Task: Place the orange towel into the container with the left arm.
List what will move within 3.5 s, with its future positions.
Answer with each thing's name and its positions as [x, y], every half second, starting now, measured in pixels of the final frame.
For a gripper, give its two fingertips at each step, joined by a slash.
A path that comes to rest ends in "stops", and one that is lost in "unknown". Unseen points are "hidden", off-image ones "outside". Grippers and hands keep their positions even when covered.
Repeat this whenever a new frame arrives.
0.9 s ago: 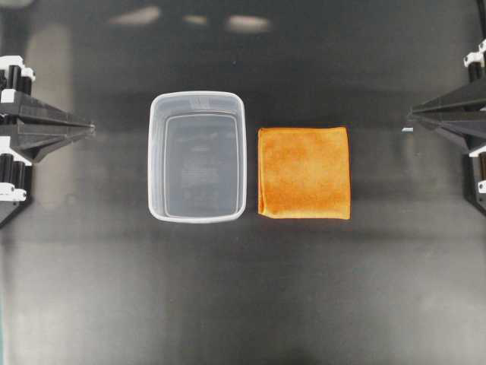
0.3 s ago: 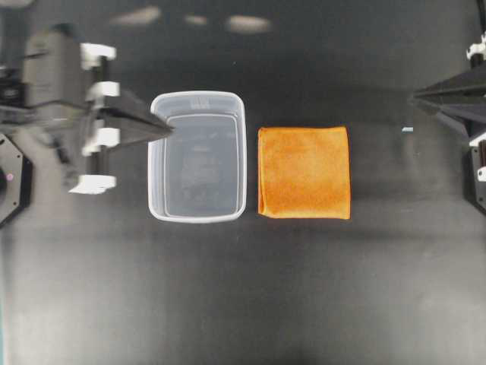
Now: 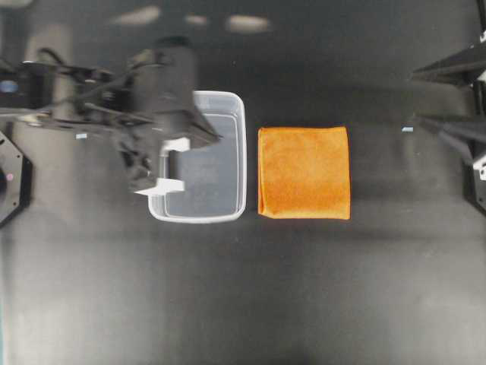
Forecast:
orange towel: [305, 173] [305, 173] [305, 173] [305, 172] [286, 159] [223, 137] [209, 150] [201, 159]
robot's left gripper: [214, 132]/[214, 139] [294, 118]/[297, 173] [304, 146]/[304, 190] [300, 170]/[299, 182] [307, 147]/[307, 155] [213, 129]/[213, 138] [190, 144]/[190, 152] [194, 148]/[193, 156]
robot's right gripper: [421, 122]/[416, 74] [427, 129]/[420, 66] [448, 130]/[440, 68] [448, 132]/[439, 72] [448, 131]/[440, 71] [446, 131]/[438, 71] [439, 131]/[432, 73] [436, 131]/[429, 73]

